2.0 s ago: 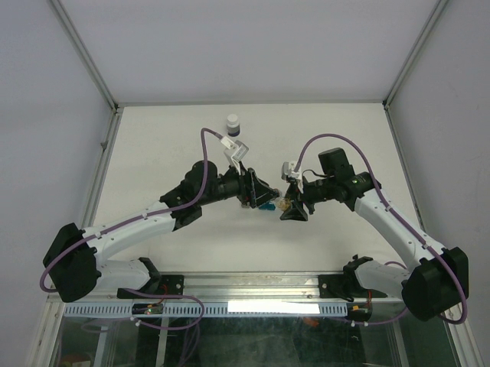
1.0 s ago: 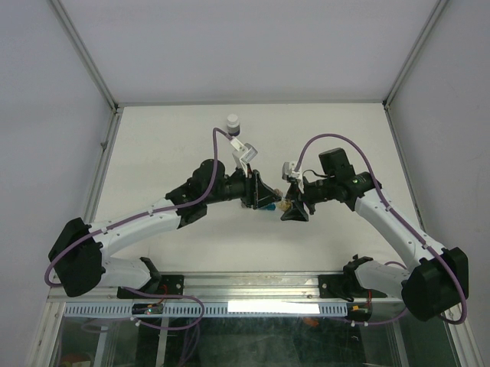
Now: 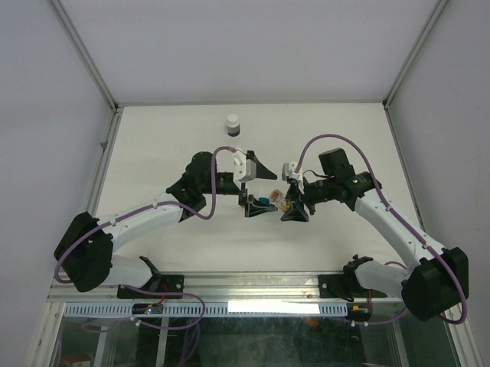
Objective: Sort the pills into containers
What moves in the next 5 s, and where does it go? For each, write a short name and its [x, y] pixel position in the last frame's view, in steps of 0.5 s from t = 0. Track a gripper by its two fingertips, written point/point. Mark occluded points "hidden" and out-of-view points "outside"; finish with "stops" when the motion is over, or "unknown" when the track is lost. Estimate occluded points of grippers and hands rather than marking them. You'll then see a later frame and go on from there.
robot's left gripper: [277, 178]/[278, 208] [264, 186]/[270, 205] [267, 189]/[279, 199] [273, 191]/[282, 199] [276, 193]/[282, 199] [277, 195]/[277, 206] [271, 183]/[270, 214] [263, 195]/[272, 211] [270, 187]/[282, 198] [276, 192]/[283, 199] [278, 193]/[285, 200]

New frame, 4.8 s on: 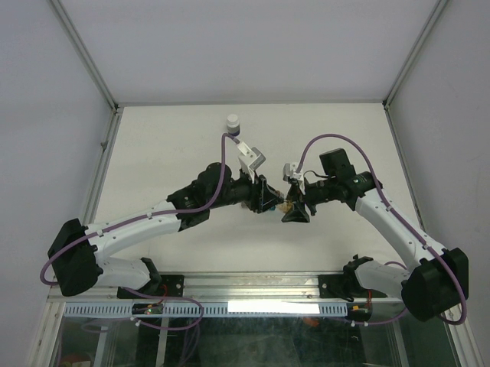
robot's left gripper: [278, 193]/[284, 200] [278, 193]/[285, 201] [281, 195]/[284, 204] [281, 191]/[280, 212] [263, 187]/[269, 211] [271, 187]/[283, 204] [277, 191]/[285, 200] [281, 197]/[283, 208] [266, 188]/[271, 218] [266, 187]/[277, 205] [277, 190]/[285, 202]

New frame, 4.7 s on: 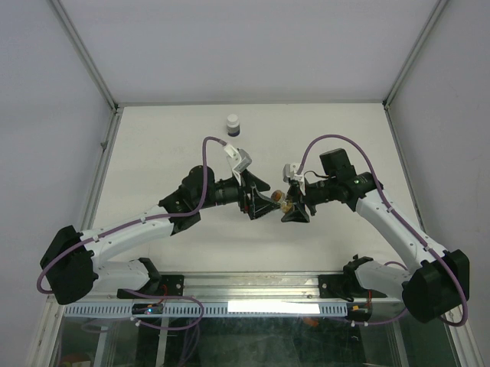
clear bottle of yellow pills: [282, 202] [281, 204] [280, 205] [268, 215] [243, 205] [217, 188] [198, 172] [192, 164] [192, 164] hidden [192, 164]
robot's left gripper: [270, 187]/[280, 204] [279, 194]/[285, 202] [281, 198]/[285, 205] [262, 207]/[268, 212] [232, 195]/[239, 197] [206, 182]/[215, 182] [189, 169]/[198, 169] [184, 159]/[198, 160] [195, 154]/[212, 154] [235, 179]/[244, 181] [238, 181]/[244, 181]
robot's right gripper: [281, 219]/[281, 205] [281, 219]/[281, 205] [280, 226]/[279, 200] [280, 217]/[283, 191] [280, 217]/[283, 190] [281, 217]/[283, 190] [281, 213]/[285, 186] [281, 210]/[286, 185] [279, 204]/[286, 183] [276, 199]/[285, 187] [271, 201]/[280, 197]

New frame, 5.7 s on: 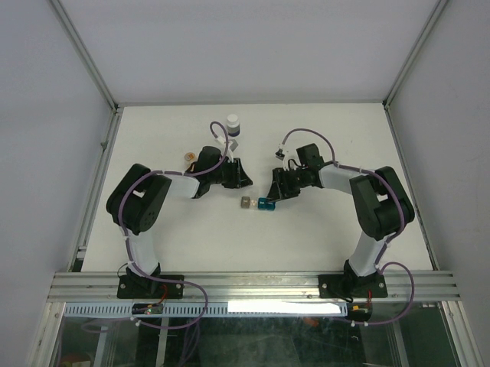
robot's left gripper: [248, 182]/[252, 183] [250, 184]/[254, 184] [250, 186]/[254, 187] [243, 185]/[250, 186] [234, 201]/[242, 202] [233, 194]/[241, 195] [234, 201]/[241, 201] [239, 201]/[245, 201] [240, 201]/[245, 200] stops
robot's right gripper: [266, 201]/[274, 199] [267, 200]/[274, 198] [267, 199]/[274, 198] [269, 198]/[278, 196] [270, 195]/[277, 193] [269, 193]/[274, 187] [265, 181]/[269, 178] [264, 184]/[266, 183] [262, 187]/[263, 187] [259, 190]/[260, 189] [258, 195]/[258, 195]

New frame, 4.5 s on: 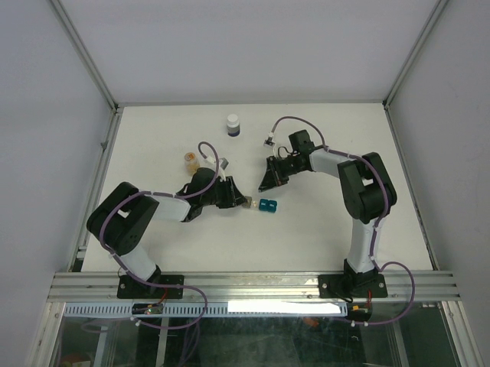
robot's right gripper: [259, 190]/[259, 190] [257, 196]/[258, 196] [256, 201]/[257, 200] [255, 194]/[255, 194] [255, 198]/[255, 198] [255, 194]/[256, 194] [261, 195]/[261, 193] [258, 196]/[259, 194] [259, 204]/[260, 203] stops

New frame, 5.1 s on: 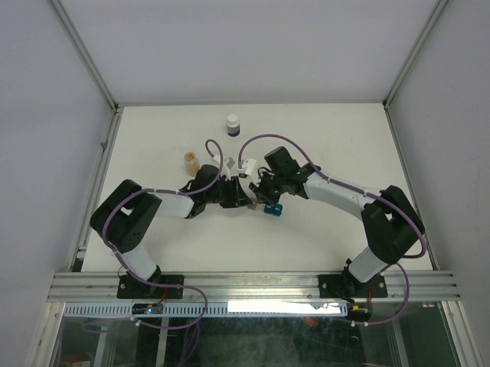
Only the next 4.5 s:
robot's left gripper: [247, 203]/[252, 202] [247, 202]/[253, 202] [250, 200]/[255, 200] [249, 199]/[254, 200] [249, 200]/[254, 201] [252, 201]/[256, 202] [253, 201]/[257, 202] [253, 201]/[257, 202] [238, 162]/[254, 174] [196, 122]/[213, 145]
robot's right gripper: [257, 202]/[258, 201] [257, 203]/[258, 202] [258, 201]/[258, 200] [259, 199]/[260, 199] [259, 201]/[259, 201] [259, 202]/[260, 201] [261, 205]/[261, 205] [264, 205]/[265, 202] [288, 176]/[301, 153] [325, 124]/[356, 99]

